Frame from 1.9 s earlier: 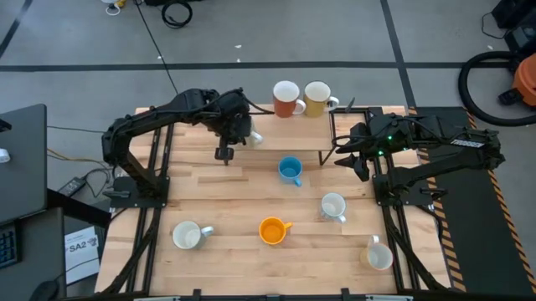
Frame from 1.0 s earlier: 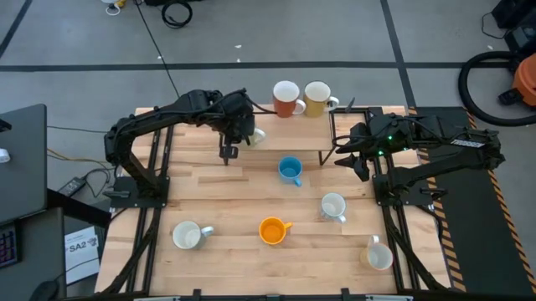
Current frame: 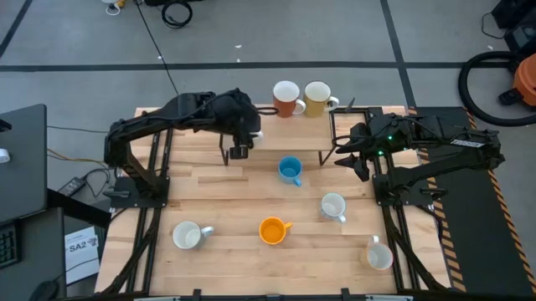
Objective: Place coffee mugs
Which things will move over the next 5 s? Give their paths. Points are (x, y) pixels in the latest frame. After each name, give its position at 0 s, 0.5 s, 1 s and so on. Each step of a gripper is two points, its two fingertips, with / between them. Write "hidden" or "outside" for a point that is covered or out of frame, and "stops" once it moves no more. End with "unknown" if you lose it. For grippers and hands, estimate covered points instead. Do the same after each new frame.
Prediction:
light green mug: (243, 127) (243, 127) (243, 127) (248, 125) (254, 119) (254, 118) (255, 114) (257, 110) (259, 101) stops
robot's left gripper: (257, 125)/(257, 135) (229, 149)/(231, 158) (217, 146)/(219, 155) (231, 131)/(234, 139) (239, 118)/(243, 125) (241, 139)/(244, 146) (252, 130)/(257, 137) (256, 117)/(261, 124) (258, 107)/(264, 114) (259, 109)/(265, 115) (234, 138)/(239, 145)

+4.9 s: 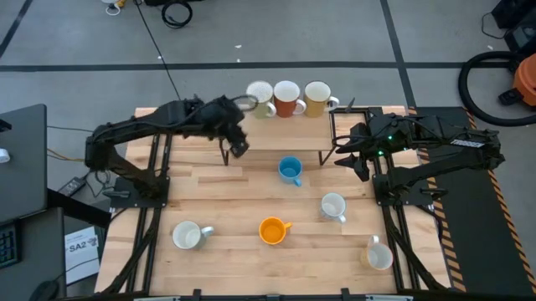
teal mug with white handle: (190, 235) (190, 235) (190, 235) (190, 235) (190, 235) (190, 235) (190, 235) (191, 235) (201, 227) (220, 187) (233, 147)
robot's left gripper: (242, 128)/(247, 135) (204, 171)/(209, 179) (194, 200)/(200, 207) (179, 230)/(187, 236) (169, 247)/(178, 251) (168, 244)/(177, 247) (168, 232)/(177, 234) (175, 233)/(181, 235) (190, 219)/(192, 220) (218, 189)/(218, 191) (226, 125)/(227, 126)

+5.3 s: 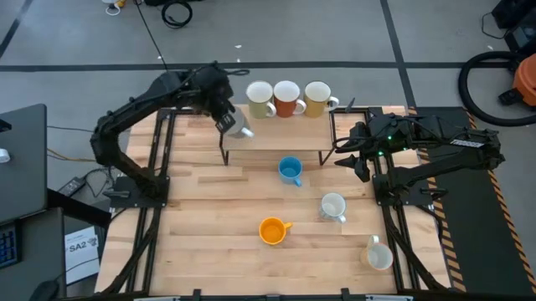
teal mug with white handle: (234, 123) (237, 119) (238, 118) (238, 118) (238, 118) (238, 118) (238, 118) (238, 118) (238, 115) (238, 111) (237, 105)
robot's left gripper: (227, 110)/(228, 111) (229, 107)/(230, 109) (228, 105)/(231, 108) (226, 101)/(231, 108) (224, 100)/(229, 107) (223, 104)/(228, 111) (237, 148)/(241, 157) (244, 148)/(248, 156) (238, 130)/(243, 138) (237, 120)/(243, 127) (234, 114)/(241, 120)

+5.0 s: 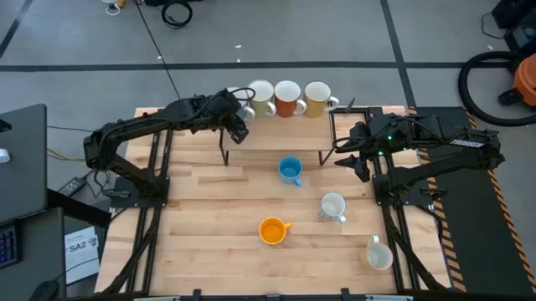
robot's left gripper: (235, 114)/(241, 121) (234, 111)/(241, 117) (235, 111)/(241, 117) (246, 146)/(251, 153) (247, 180)/(250, 190) stops
robot's right gripper: (334, 164)/(335, 154) (334, 164)/(335, 154) (334, 164)/(335, 154) (334, 164)/(335, 154) (332, 178)/(334, 170) (337, 193)/(340, 185) (340, 200)/(345, 193) (339, 202)/(343, 195) (338, 204)/(340, 200) (336, 205)/(336, 204) (330, 199)/(331, 199)

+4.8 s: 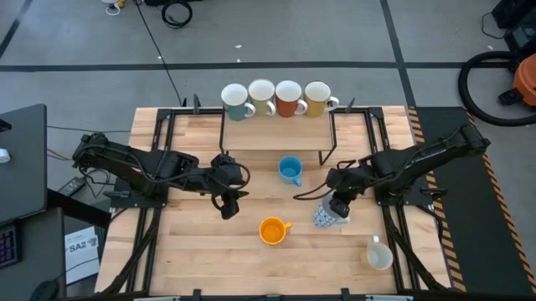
blue and white patterned mug: (330, 211) (330, 185) (325, 150) (323, 132) (324, 124) stops
robot's right gripper: (331, 205)/(331, 204) (331, 177)/(331, 176) (325, 141)/(325, 140) (322, 123)/(322, 122) (324, 115)/(324, 114) (323, 121)/(324, 120) (323, 120)/(323, 117) stops

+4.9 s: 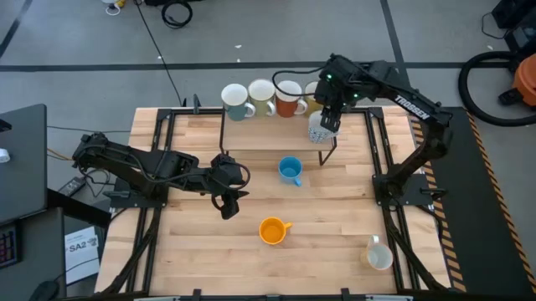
cream mug: (377, 254) (377, 254) (377, 254) hidden hidden hidden hidden (331, 223) (320, 200) (319, 196) (319, 195)
robot's right gripper: (321, 116)/(324, 108) (328, 172)/(328, 163) (357, 227)/(354, 216) (374, 246)/(371, 236) (375, 254)/(372, 244) (369, 255)/(366, 246) (357, 246)/(357, 246) (329, 215)/(330, 215) (322, 195)/(323, 194) stops

